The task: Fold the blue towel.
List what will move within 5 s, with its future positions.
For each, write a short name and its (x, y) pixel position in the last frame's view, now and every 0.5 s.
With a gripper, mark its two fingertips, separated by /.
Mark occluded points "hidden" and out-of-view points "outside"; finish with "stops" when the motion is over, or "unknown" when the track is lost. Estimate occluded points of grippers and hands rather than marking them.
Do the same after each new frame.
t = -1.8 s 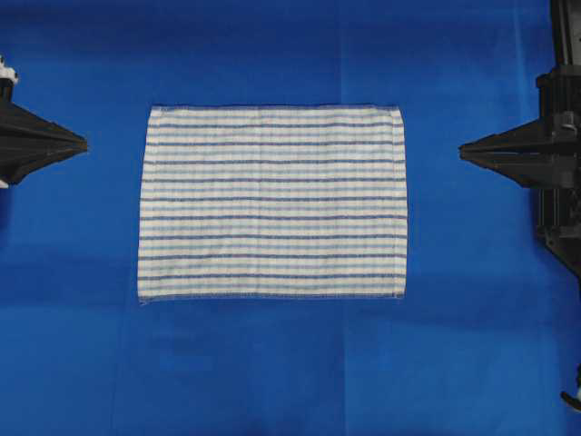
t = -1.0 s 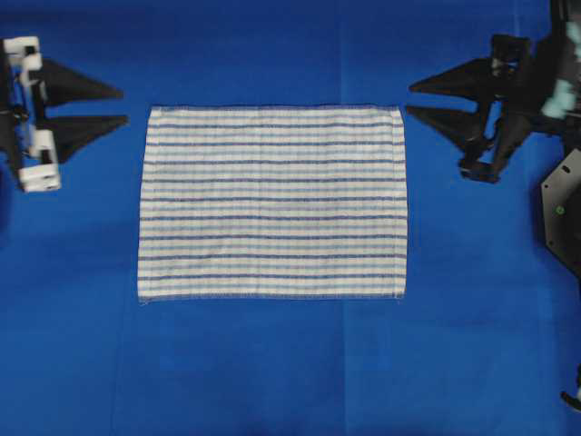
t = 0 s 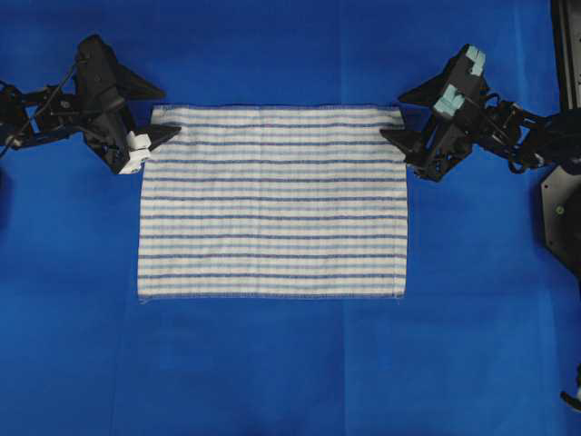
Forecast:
blue-striped white towel: (273, 202) (273, 196) (272, 191) (271, 196) (271, 215) (271, 231) (271, 236) stops
robot's left gripper: (163, 94)/(180, 133) (169, 108)/(171, 113) (172, 116)/(174, 121) (170, 119)/(172, 124) (175, 173)/(175, 179) (171, 231)/(170, 237) (166, 255)/(165, 261) (166, 241)/(154, 294) (163, 240)/(152, 289) (173, 172)/(169, 224) (171, 162)/(174, 207)
robot's right gripper: (384, 131)/(406, 102) (388, 118)/(391, 114) (390, 113)/(392, 111) (392, 116)/(394, 113) (388, 167)/(389, 163) (389, 222)/(390, 218) (384, 249)/(385, 245) (387, 279)/(397, 239) (391, 290)/(398, 244) (389, 212)/(403, 167) (386, 207)/(404, 166)

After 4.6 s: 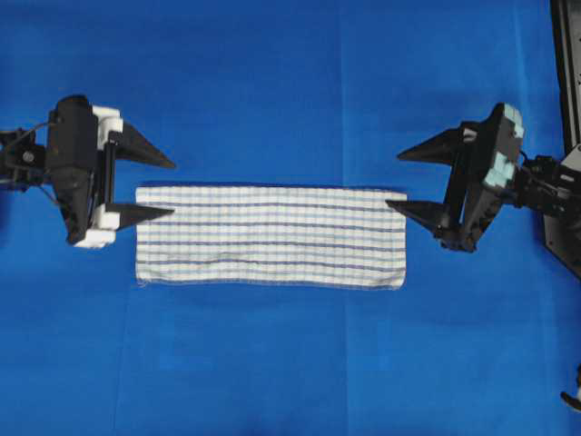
blue-striped white towel: (271, 236) (271, 236) (271, 236) (272, 234) (281, 221) (290, 208) (307, 171) (340, 154) (339, 157) (312, 165) (288, 170)
robot's left gripper: (172, 162)/(171, 213) (170, 165)/(173, 208) (164, 188)/(165, 199) (162, 191)/(162, 196) (165, 184)/(165, 189) (196, 217)/(197, 222) (284, 254)/(285, 260) (364, 274)/(365, 280) (369, 272)/(370, 277) (327, 267)/(328, 272) (273, 254)/(274, 259)
robot's right gripper: (389, 202)/(405, 158) (385, 210)/(402, 170) (390, 202)/(395, 190) (392, 200)/(392, 199) (391, 188)/(392, 187) (378, 141)/(379, 139) (353, 59)/(354, 58) (338, 18)/(339, 17) (331, 26)/(332, 25) (288, 40)/(289, 39) (259, 46)/(260, 45)

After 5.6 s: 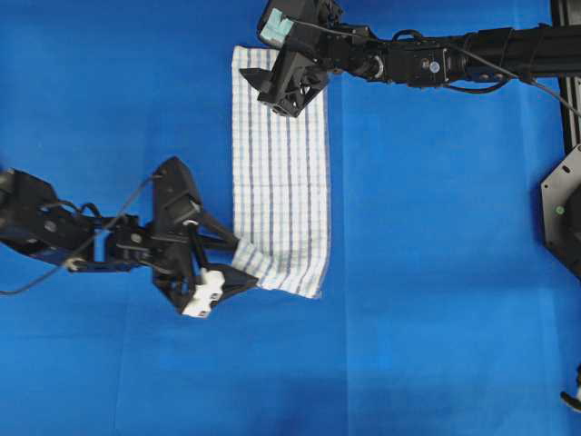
blue-striped white towel: (280, 172) (280, 172) (280, 172) (280, 172) (280, 172) (281, 170) (282, 168) (283, 164) (285, 152) (285, 157) (286, 182)
robot's left gripper: (241, 242)/(257, 286) (198, 210)/(207, 257) (202, 74)/(223, 126) (232, 16)/(260, 64) (241, 22)/(269, 65) (244, 35)/(259, 56) (259, 48)/(261, 51) (264, 42)/(266, 45) (268, 13)/(270, 17) (265, 29)/(267, 33) (271, 103)/(272, 107)
robot's right gripper: (239, 75)/(267, 28) (276, 62)/(304, 13) (307, 66)/(337, 17) (310, 70)/(341, 25) (304, 71)/(334, 29) (306, 63)/(320, 44) (311, 58)/(312, 57) (310, 52)/(311, 51) (315, 32)/(316, 31) (325, 44)/(326, 42) (323, 101)/(324, 100)

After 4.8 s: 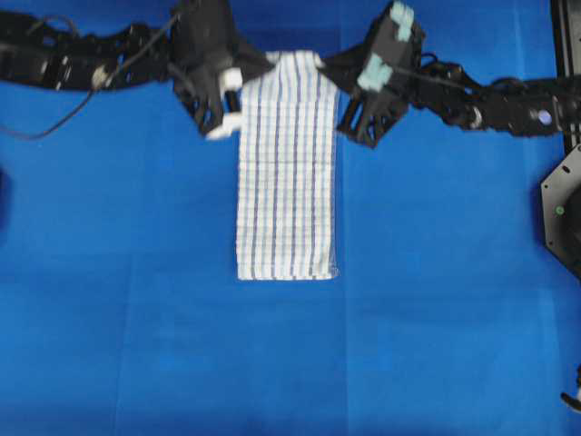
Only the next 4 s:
blue-striped white towel: (286, 165) (287, 202) (286, 209) (286, 212) (284, 214) stops
robot's left gripper: (272, 65)/(273, 69) (269, 154)/(269, 158) (257, 218)/(257, 223) (253, 225)/(253, 230) (247, 226)/(247, 232) (240, 198)/(239, 260) (199, 177)/(192, 246) (120, 148)/(109, 220) (79, 152)/(68, 219)
robot's right gripper: (323, 69)/(324, 68) (330, 147)/(331, 146) (330, 200)/(331, 199) (327, 214)/(328, 213) (318, 239)/(338, 196) (320, 234)/(342, 181) (361, 215)/(377, 151) (447, 206)/(452, 139) (460, 206)/(466, 145)

